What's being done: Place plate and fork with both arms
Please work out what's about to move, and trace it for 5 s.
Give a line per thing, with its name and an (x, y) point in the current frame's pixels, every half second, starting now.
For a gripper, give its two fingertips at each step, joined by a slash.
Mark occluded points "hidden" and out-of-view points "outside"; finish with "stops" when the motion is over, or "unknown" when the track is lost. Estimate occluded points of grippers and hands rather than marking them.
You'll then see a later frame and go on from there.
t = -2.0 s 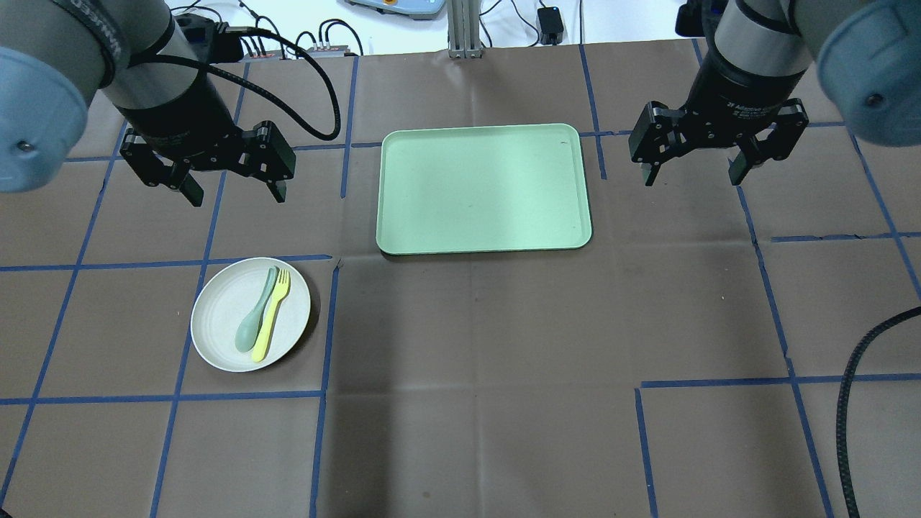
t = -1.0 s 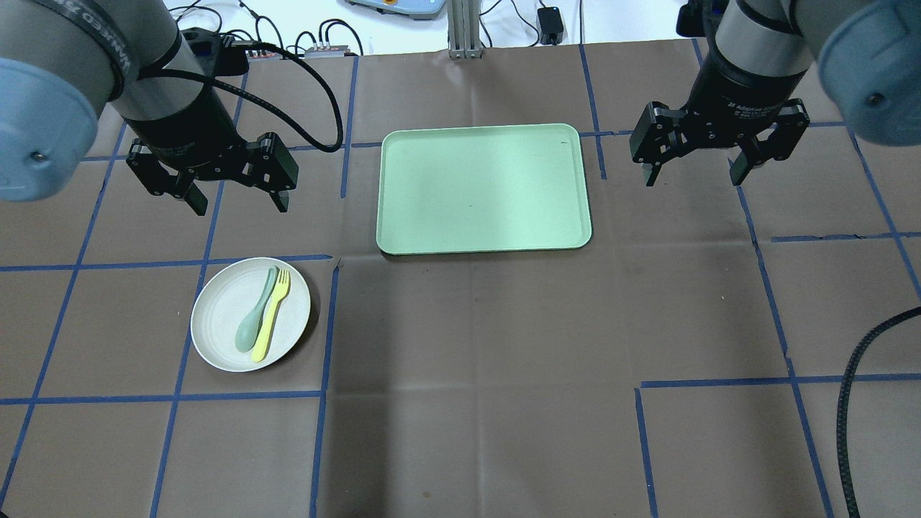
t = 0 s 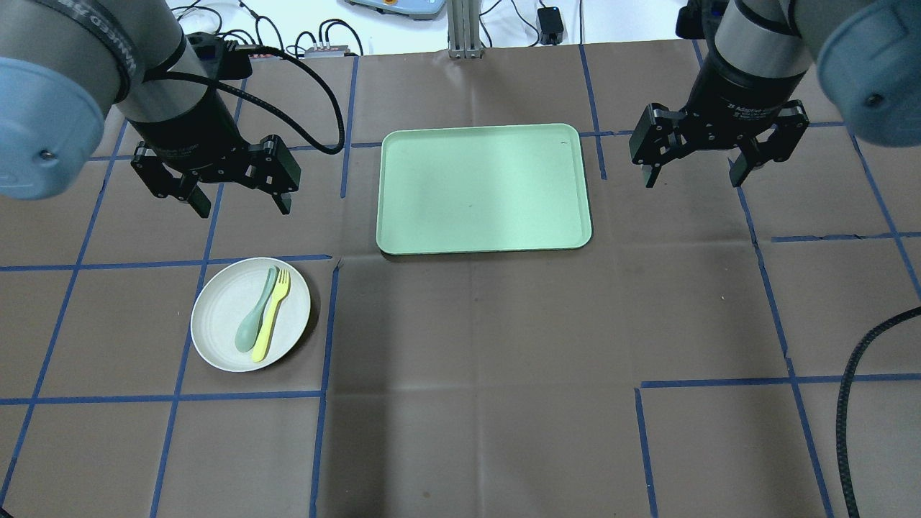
robot's left gripper: (210, 211)/(283, 208) (211, 214)/(282, 210) (187, 230)/(253, 223) (173, 248)/(230, 247) (189, 253)/(235, 261) (198, 260)/(234, 274) (187, 276)/(221, 290) (191, 284)/(223, 296) (196, 287)/(224, 297) (203, 290)/(219, 296) (206, 292)/(217, 297)

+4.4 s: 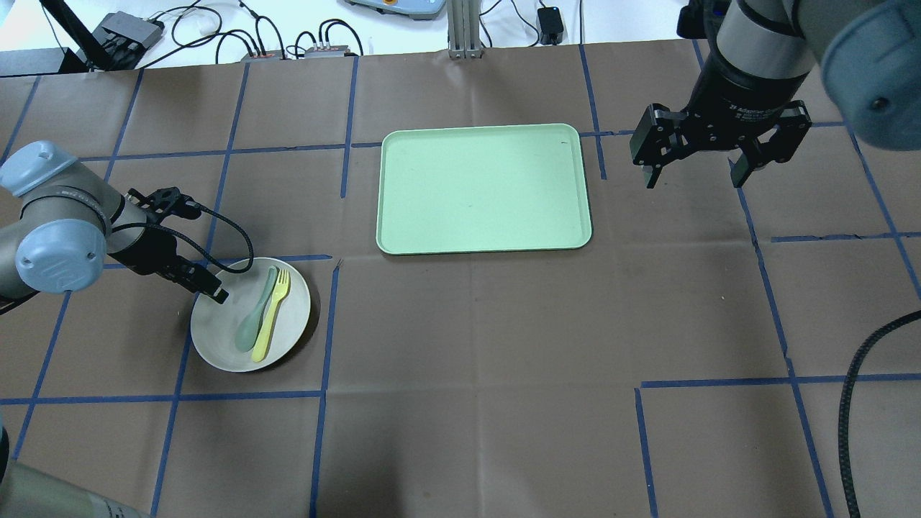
white round plate: (250, 314) (251, 313) (251, 313) (252, 312) (265, 298) (286, 275) (356, 230) (395, 212) (426, 201) (458, 190) (469, 186)
yellow plastic fork: (271, 315) (272, 314) (272, 313) (273, 312) (285, 297) (308, 272) (376, 228) (413, 211) (443, 200) (472, 189) (483, 184)
pale green spoon: (256, 312) (257, 312) (257, 311) (258, 311) (269, 297) (291, 273) (358, 231) (396, 214) (427, 203) (458, 192) (469, 188)
robot's left gripper: (201, 290)/(221, 297) (205, 291)/(218, 296) (208, 293)/(216, 297) (210, 293)/(213, 294) (219, 283)/(220, 283) (235, 268)/(237, 268) (298, 228)/(300, 227) (365, 193)/(367, 192) (402, 195)/(403, 195) (409, 190)/(411, 190) (418, 185)/(420, 184)

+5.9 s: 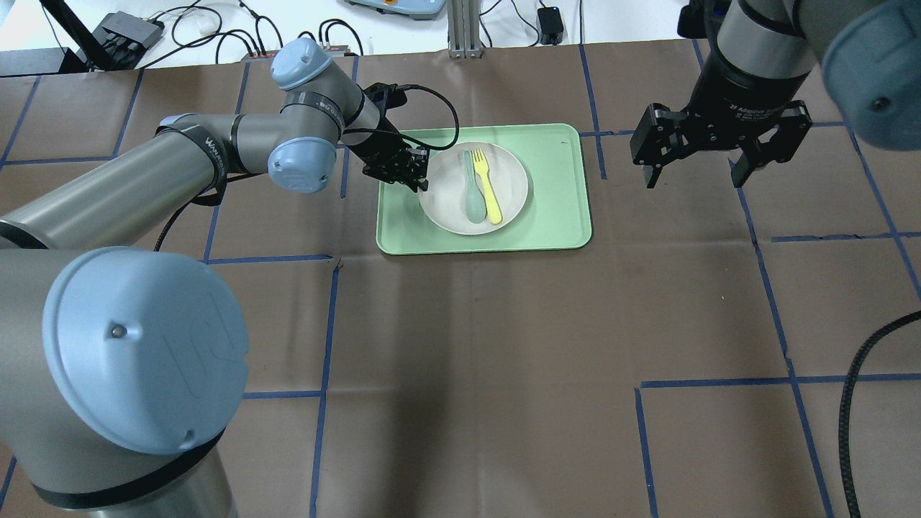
robot's left gripper: (417, 186)/(423, 184) (387, 182)/(424, 176) (310, 192)/(368, 188) (229, 215)/(303, 214) (198, 247)/(275, 244) (185, 269)/(264, 264) (178, 268)/(258, 263) (189, 256)/(267, 251) (195, 252)/(272, 248) (197, 256)/(274, 253) (198, 262)/(275, 259)
robot's right gripper: (652, 181)/(732, 181) (653, 180)/(732, 180) (653, 176)/(733, 175) (628, 170)/(705, 173) (586, 149)/(658, 155) (508, 123)/(574, 123) (470, 152)/(530, 150) (469, 166)/(522, 164) (470, 175)/(518, 174) (482, 184)/(509, 183) (483, 185)/(505, 184)

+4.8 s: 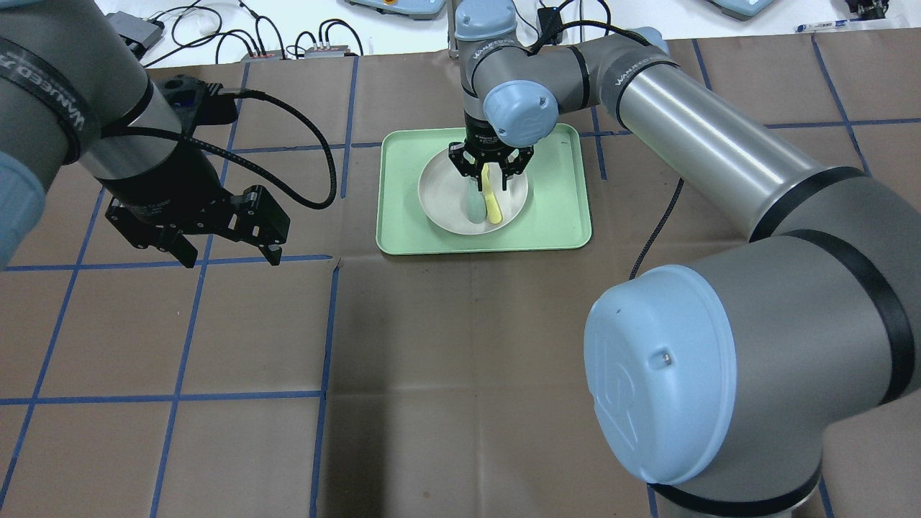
yellow plastic fork: (486, 186) (486, 186) (486, 186) (486, 186) (487, 186) (489, 187) (492, 186) (493, 185) (491, 184) (491, 181) (502, 171)
robot's right gripper: (483, 185)/(507, 185) (482, 185)/(505, 184) (485, 184)/(507, 183) (486, 186)/(508, 185) (485, 188)/(507, 187) (484, 191)/(506, 190) (486, 190)/(505, 190) (492, 189)/(500, 189) (491, 188)/(499, 188) (491, 184)/(500, 184) (500, 175)/(509, 175)

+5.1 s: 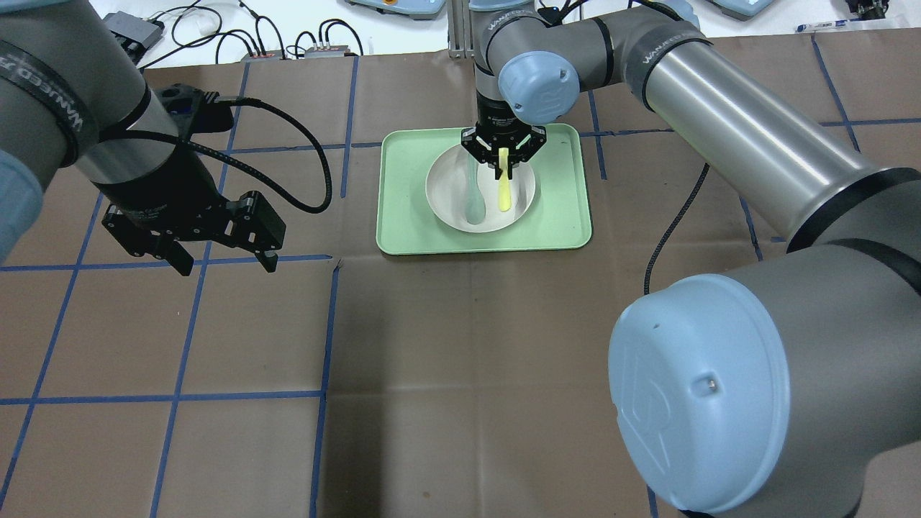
yellow plastic fork: (504, 170) (526, 170) (558, 176) stops
robot's right gripper: (502, 174)/(511, 174) (543, 174)/(552, 174) (558, 185)/(567, 185) (557, 182)/(567, 182) (547, 174)/(590, 175) (569, 153)/(626, 151) (639, 160)/(707, 156) (667, 202)/(745, 198) (664, 215)/(742, 212) (653, 203)/(731, 200) (653, 200)/(731, 197)

